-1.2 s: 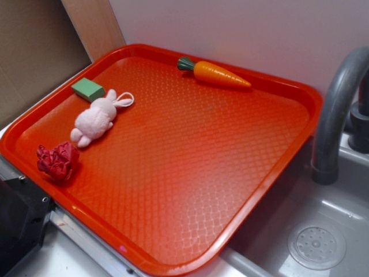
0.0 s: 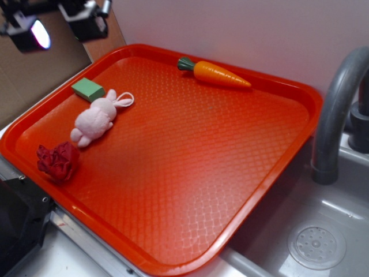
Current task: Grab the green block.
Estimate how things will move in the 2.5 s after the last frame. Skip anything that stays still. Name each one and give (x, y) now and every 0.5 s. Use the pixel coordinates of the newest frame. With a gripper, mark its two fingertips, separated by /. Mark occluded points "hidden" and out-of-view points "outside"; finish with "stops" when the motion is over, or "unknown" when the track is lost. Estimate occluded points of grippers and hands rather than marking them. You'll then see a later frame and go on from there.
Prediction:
green block: (88, 90) (88, 90) (88, 90) (87, 85) (85, 80) (83, 75)
black robot gripper: (42, 47)/(82, 39) (46, 65)/(81, 51) (50, 83)/(80, 63) (56, 79)/(87, 65) (63, 76)/(94, 68) (70, 73)/(101, 70)

